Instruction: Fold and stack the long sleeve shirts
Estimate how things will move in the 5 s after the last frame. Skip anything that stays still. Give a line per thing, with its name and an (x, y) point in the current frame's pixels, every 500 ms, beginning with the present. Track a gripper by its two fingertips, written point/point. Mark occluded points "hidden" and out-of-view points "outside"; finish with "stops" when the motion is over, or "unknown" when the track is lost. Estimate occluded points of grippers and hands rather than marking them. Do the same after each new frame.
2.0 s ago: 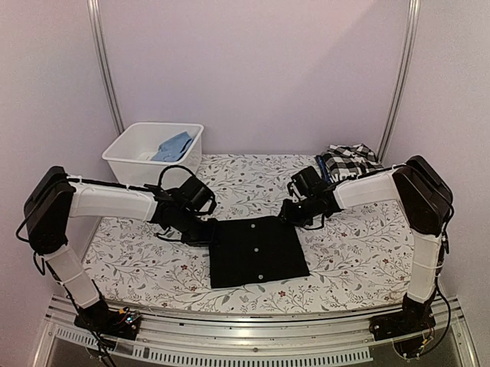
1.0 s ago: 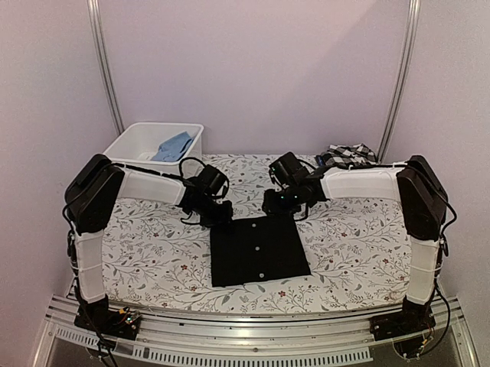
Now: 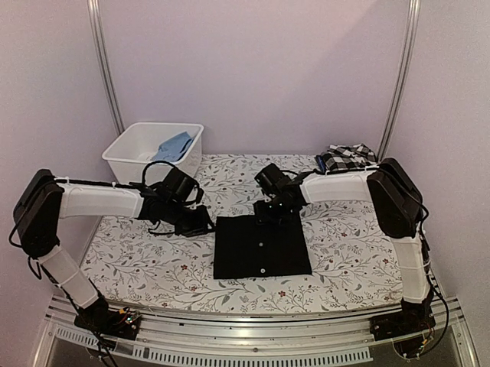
black button-up shirt: (261, 246) (261, 246) (261, 246) (259, 247) (251, 247) (236, 245) (222, 237) (210, 224) (201, 210) (204, 205) (204, 205)
robot's left gripper: (208, 230)/(215, 229) (207, 244)/(216, 241) (213, 249)/(223, 247) (223, 248)/(223, 248) (211, 245)/(212, 245) (197, 236)/(197, 236) (192, 223)/(193, 223) (201, 189)/(201, 189) (208, 183)/(208, 183) (215, 176)/(215, 176) (215, 176)/(215, 176)
robot's right gripper: (257, 219)/(274, 218) (268, 208)/(291, 208) (286, 225)/(310, 223) (289, 230)/(313, 228) (291, 233)/(305, 232) (279, 240)/(283, 240) (266, 248)/(269, 248) (231, 240)/(234, 240) (203, 230)/(207, 231) (201, 230)/(208, 233) (219, 231)/(221, 231)

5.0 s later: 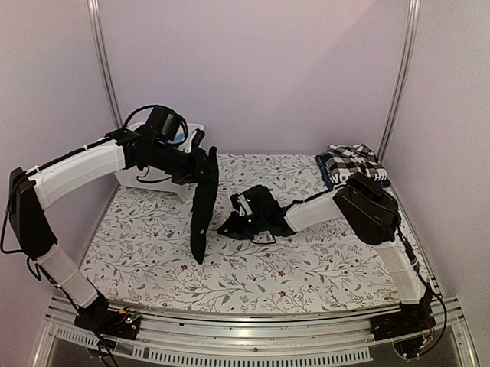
black button-up shirt: (204, 205) (214, 210) (243, 231) (243, 231) (243, 231) (243, 231) (241, 232) (232, 237) (239, 252) (240, 253) (227, 255)
robot's left gripper: (215, 177)/(215, 177) (238, 188)/(238, 188) (279, 211)/(294, 209) (201, 219)/(214, 214) (195, 228)/(208, 224) (202, 236)/(213, 233) (216, 233)/(217, 233) (206, 230)/(207, 230) (194, 234)/(204, 232) (236, 242)/(243, 241) (228, 251)/(235, 249)
robot's right gripper: (220, 231)/(221, 231) (263, 215)/(266, 217) (305, 199)/(318, 206) (280, 219)/(297, 221) (274, 227)/(292, 227) (269, 228)/(286, 226) (272, 228)/(273, 228) (261, 228)/(262, 228) (275, 247)/(290, 246) (279, 230)/(296, 230) (285, 224)/(303, 225)

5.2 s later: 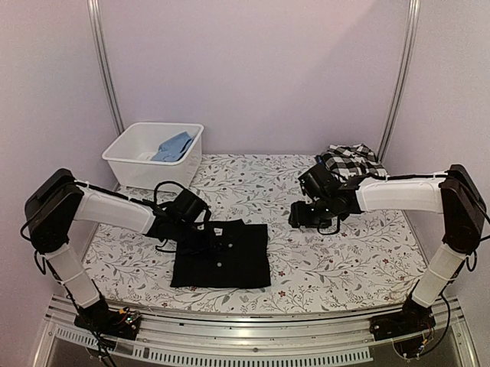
black button-up shirt: (222, 255) (196, 249) (186, 248) stops
black and white checked shirt: (353, 164) (353, 164) (353, 164) (354, 164) (349, 167) (331, 178) (293, 199) (281, 206) stops
dark blue plaid shirt: (352, 174) (352, 174) (352, 174) (352, 174) (348, 177) (329, 189) (291, 210) (279, 217) stops
robot's left gripper: (214, 252)/(221, 250) (187, 244)/(193, 243) (177, 244)/(185, 244) (199, 227)/(207, 226) (202, 229)/(209, 229) (195, 234)/(203, 233) (183, 235)/(190, 234) (176, 237)/(183, 235) (148, 233)/(163, 226) (136, 251)/(151, 241) (141, 254)/(154, 245)
robot's right gripper: (290, 221)/(308, 222) (313, 207)/(331, 209) (325, 190)/(339, 192) (331, 188)/(342, 189) (334, 188)/(334, 188) (305, 205)/(305, 205) (259, 235)/(260, 235) (243, 233)/(244, 234) (219, 241)/(235, 243) (216, 244)/(232, 245) (211, 248)/(226, 248)

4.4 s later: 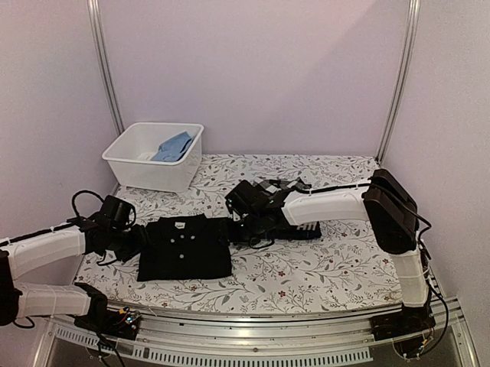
black button-up shirt: (185, 248) (185, 248) (184, 248) (182, 239) (179, 223) (212, 212) (247, 205) (278, 199) stops
robot's left gripper: (138, 250)/(152, 241) (138, 256)/(152, 247) (150, 253)/(156, 249) (152, 239)/(152, 239) (153, 212)/(154, 212) (195, 180)/(195, 180) (238, 180)/(238, 180) (243, 195)/(244, 195) (233, 201)/(243, 197) (215, 193)/(235, 187) (203, 198)/(224, 191)
robot's right gripper: (217, 243)/(233, 243) (213, 247)/(228, 247) (211, 248)/(219, 248) (210, 240)/(211, 240) (209, 220)/(210, 220) (261, 179)/(261, 179) (308, 177)/(309, 177) (312, 192)/(315, 193) (316, 194)/(330, 196) (327, 192)/(341, 196) (332, 214)/(348, 217)

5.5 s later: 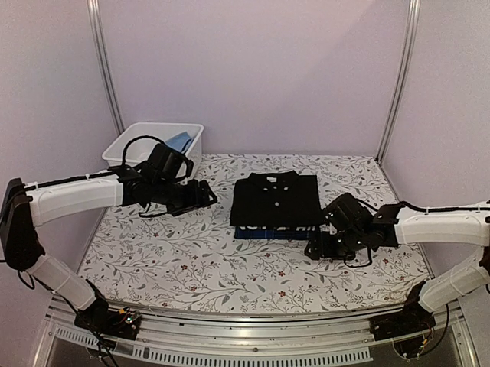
black button-up shirt: (276, 200) (276, 200) (275, 199) (267, 180) (261, 165) (258, 157) stops
black and white checked shirt: (278, 206) (278, 206) (276, 206) (268, 187) (261, 171) (259, 164) (256, 162) stops
dark blue plaid shirt: (277, 217) (277, 217) (276, 216) (268, 197) (261, 183) (259, 174) (256, 172) stops
robot's left gripper: (195, 207)/(216, 200) (188, 206)/(209, 199) (181, 200)/(202, 192) (172, 199)/(193, 191) (170, 201)/(190, 193) (169, 201)/(188, 193) (169, 201)/(188, 192) (175, 202)/(195, 193) (183, 197)/(205, 188) (191, 197)/(216, 191) (186, 189)/(212, 184)
robot's right gripper: (306, 252)/(329, 253) (282, 255)/(307, 256) (265, 237)/(291, 239) (262, 213)/(286, 216) (256, 192)/(277, 198) (250, 179)/(270, 188) (247, 178)/(261, 186) (246, 177)/(265, 188) (263, 177)/(285, 187) (300, 169)/(322, 177) (326, 170)/(349, 177)

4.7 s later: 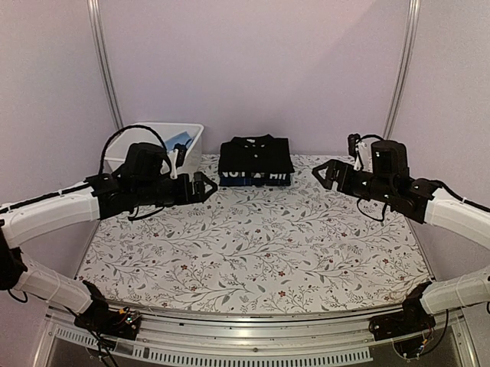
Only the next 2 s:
robot's left gripper: (191, 193)/(217, 187) (184, 187)/(210, 183) stops
robot's right gripper: (313, 171)/(336, 178) (329, 169)/(352, 175) (332, 170)/(357, 176) stops

